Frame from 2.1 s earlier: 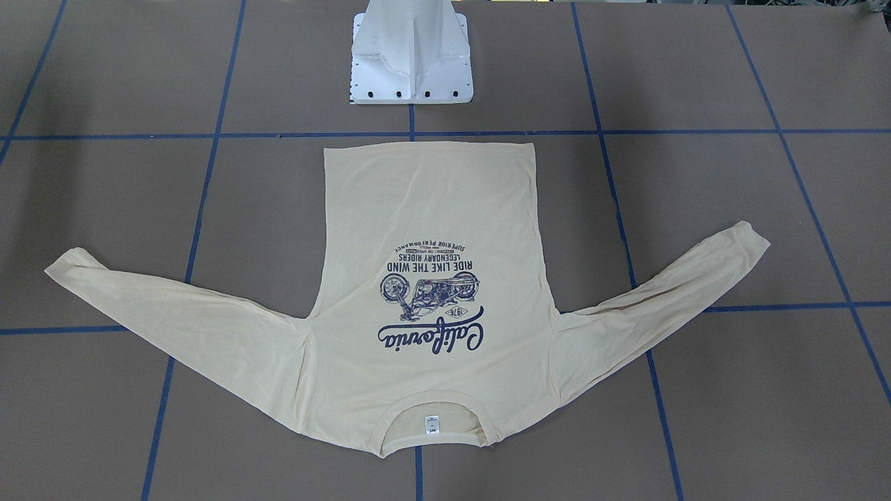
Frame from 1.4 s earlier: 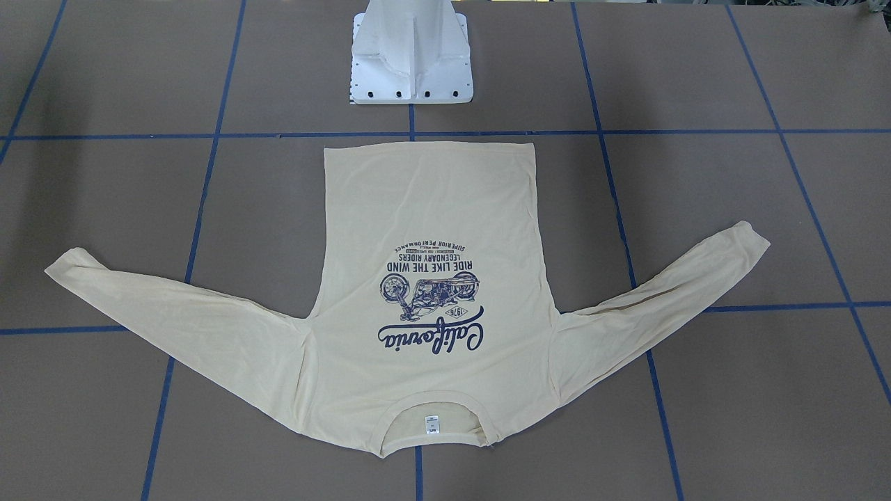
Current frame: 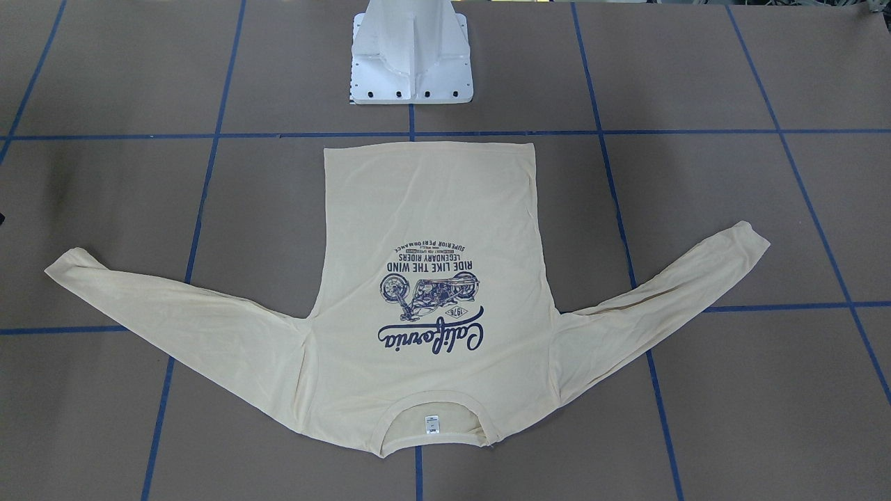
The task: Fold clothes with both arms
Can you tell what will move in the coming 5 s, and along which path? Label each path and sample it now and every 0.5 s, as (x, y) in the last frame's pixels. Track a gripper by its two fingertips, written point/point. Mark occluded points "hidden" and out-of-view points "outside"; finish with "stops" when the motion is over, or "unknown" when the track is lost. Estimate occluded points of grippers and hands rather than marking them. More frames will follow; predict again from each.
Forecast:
cream long-sleeve printed shirt: (422, 308) (422, 308) (422, 308) (422, 308) (422, 308) (422, 308) (422, 308) (422, 308) (424, 308) (432, 307) (440, 305)
robot's right gripper: outside (53, 259)/(4, 267) (61, 268)/(26, 273) (65, 279)/(37, 283) (62, 279)/(43, 282) (61, 277)/(43, 280) (61, 277)/(48, 278) (62, 273)/(62, 274) (85, 272)/(85, 272) (198, 282)/(198, 282) (396, 311)/(395, 311)

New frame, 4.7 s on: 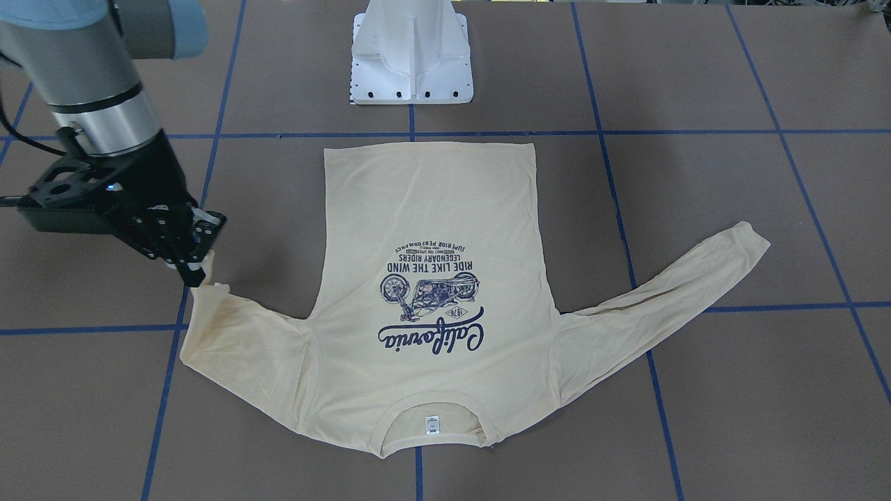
cream long-sleeve printed shirt: (434, 306) (443, 304) (452, 302) stops
robot's left gripper: outside outside outside outside outside outside/(887, 166) outside/(831, 178) (833, 219)/(780, 202) (796, 225)/(746, 210) (772, 229)/(731, 215) (758, 234)/(732, 226)
robot's right gripper: (254, 288)/(254, 288) (460, 312)/(459, 312) (569, 295)/(568, 294) (645, 284)/(594, 271) (616, 275)/(539, 255) (459, 269)/(388, 260) (257, 232)/(186, 237) (119, 216)/(50, 229) (59, 206)/outside stops

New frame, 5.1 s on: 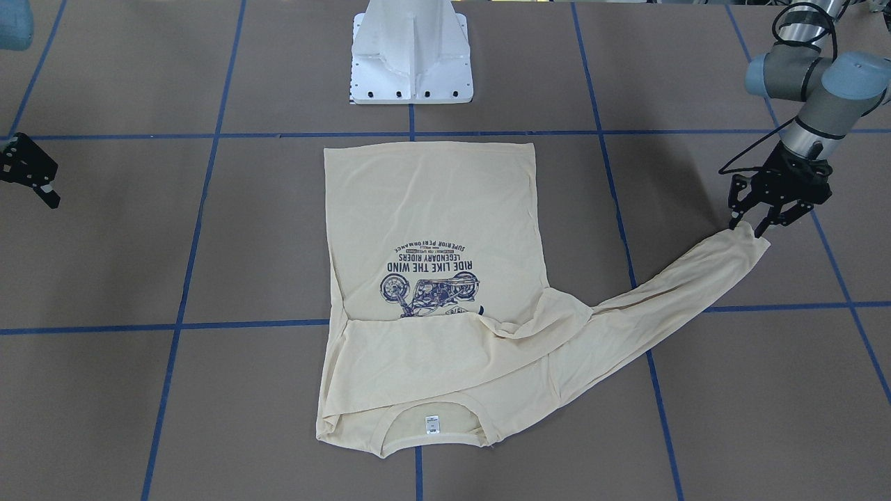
robot's left gripper: (757, 234)/(733, 226) (757, 234)/(734, 226) (755, 231)/(737, 225) (743, 227)/(743, 227) (722, 235)/(721, 235) (652, 277)/(651, 277) (531, 273)/(531, 273) (398, 268)/(398, 268) (352, 263)/(339, 262) (378, 252)/(324, 243) (477, 212)/(426, 199)
robot's right gripper: (55, 206)/outside (55, 206)/outside (55, 206)/outside (56, 207)/outside (57, 208)/outside (57, 210)/outside (57, 211)/outside (57, 211)/outside (58, 212)/outside (104, 218)/(41, 230) (230, 182)/(175, 190)

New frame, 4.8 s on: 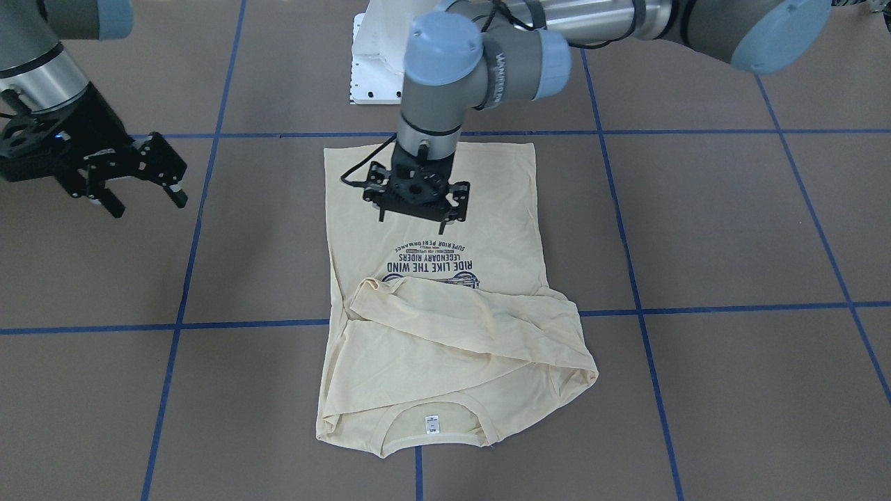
robot's left gripper: (438, 231)/(385, 218) (527, 183)/(478, 169) (550, 154)/(506, 146) (544, 150)/(508, 146) (535, 149)/(512, 146) (537, 147)/(515, 145) (539, 147)/(518, 146) (528, 146)/(526, 146) stops
robot's right gripper: (182, 205)/(123, 215) (288, 143)/(237, 147) (312, 125)/(264, 125) (313, 124)/(266, 124) (314, 123)/(267, 124) (316, 122)/(269, 123) (316, 122)/(269, 123) (317, 122)/(270, 123) (328, 128)/(285, 127) (347, 141)/(324, 140) (341, 151)/(322, 149)

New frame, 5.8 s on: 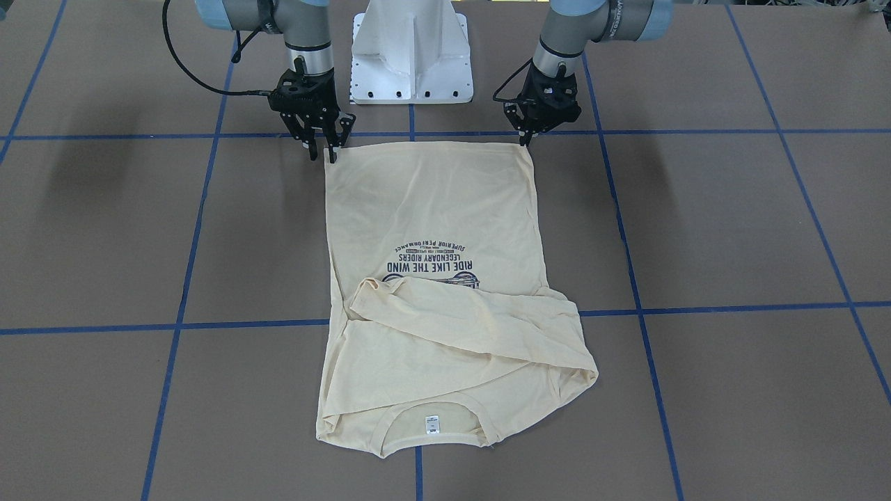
cream long-sleeve printed shirt: (440, 299) (440, 299) (440, 299) (440, 299) (440, 283) (440, 247) (440, 210) (444, 229) (448, 251) (449, 262) (449, 263)
robot's left gripper: (526, 143)/(525, 143) (526, 143)/(525, 143) (526, 143)/(525, 143) (526, 143)/(525, 143) (525, 142)/(525, 142) (524, 84)/(523, 83) (526, 22)/(526, 21) (529, 95)/(529, 95) (576, 172)/(576, 172) (588, 230)/(587, 230) (586, 274)/(585, 274)
robot's right gripper: (334, 162)/(315, 160) (335, 161)/(320, 159) (335, 160)/(320, 158) (333, 158)/(324, 157) (330, 157)/(329, 157) (319, 119)/(319, 119) (293, 36)/(293, 36) (319, 95)/(318, 95) (326, 185)/(325, 185) (351, 276)/(351, 276) (357, 318)/(355, 318)

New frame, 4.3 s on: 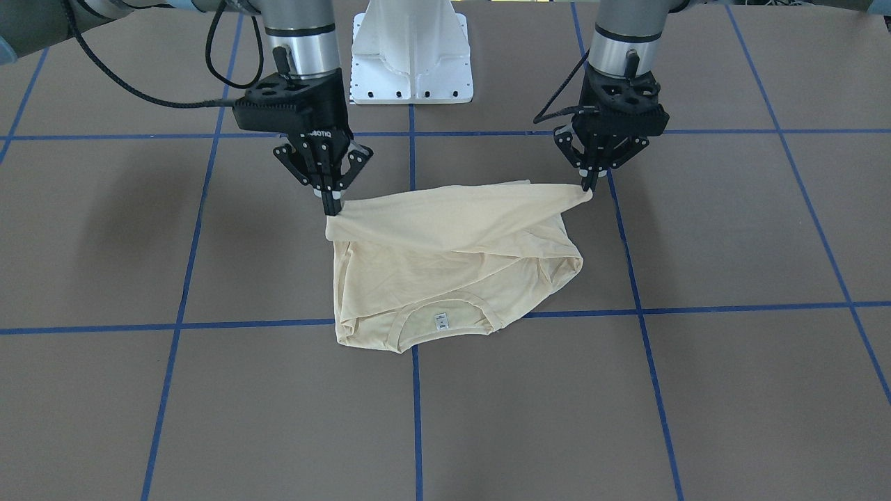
robot's left gripper: (591, 201)/(590, 201) (585, 256)/(585, 256) (589, 281)/(581, 280) (620, 245)/(566, 232) (745, 196)/(680, 178) outside/(883, 155) outside outside outside outside outside
robot's right gripper: (339, 233)/(338, 233) (359, 306)/(359, 305) (358, 325)/(343, 322) (334, 312)/(278, 306) (151, 255)/(80, 261) outside outside outside stops

